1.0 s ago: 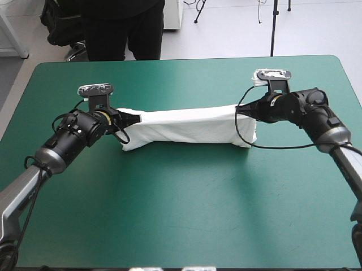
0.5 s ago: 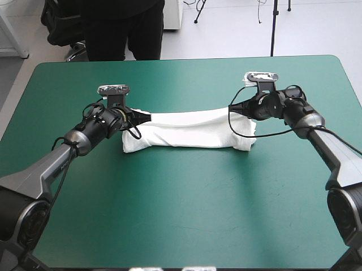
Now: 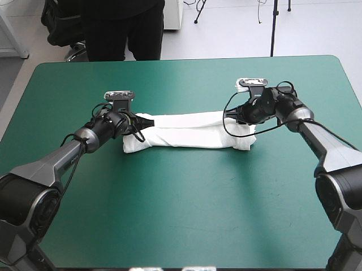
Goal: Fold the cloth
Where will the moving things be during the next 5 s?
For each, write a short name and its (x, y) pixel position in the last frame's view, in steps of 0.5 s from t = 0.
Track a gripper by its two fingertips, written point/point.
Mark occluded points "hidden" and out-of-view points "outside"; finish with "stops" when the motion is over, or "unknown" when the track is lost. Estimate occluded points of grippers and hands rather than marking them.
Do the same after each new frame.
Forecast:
white cloth: (189, 130) (189, 130) (189, 130) (189, 130) (189, 130) (189, 131) (188, 131) (188, 130) (188, 125) (181, 124) (172, 124)
left gripper: (138, 120)/(140, 121) (128, 110)/(132, 118) (125, 107)/(131, 116) (170, 115)/(173, 118) (180, 134)/(184, 135) (180, 134)/(184, 135) (180, 134)/(184, 135) (180, 135)/(184, 136) (180, 135)/(184, 136) (165, 115)/(168, 116) (144, 87)/(147, 90)
right gripper: (237, 117)/(238, 121) (253, 105)/(256, 118) (284, 101)/(285, 117) (277, 103)/(277, 115) (261, 111)/(261, 122) (248, 120)/(246, 131) (242, 125)/(241, 132) (238, 124)/(237, 129) (237, 112)/(236, 116) (220, 108)/(219, 112) (199, 107)/(198, 111)

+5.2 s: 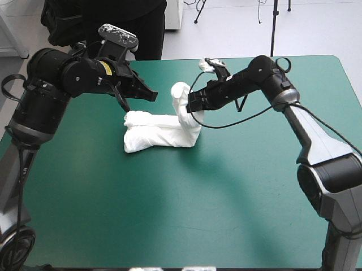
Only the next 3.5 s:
white cloth: (167, 124) (157, 134) (156, 137) (156, 137) (156, 137) (155, 137) (202, 139) (282, 142)
left gripper: (135, 75)/(137, 78) (130, 73)/(133, 77) (128, 75)/(131, 78) (118, 72)/(120, 75) (111, 69)/(114, 72) stops
right gripper: (189, 106)/(188, 110) (149, 114)/(147, 120) (173, 96)/(171, 105) (195, 103)/(193, 113) (195, 117)/(193, 127) (184, 128)/(182, 135) (231, 135)/(231, 140) (313, 141)/(313, 146)

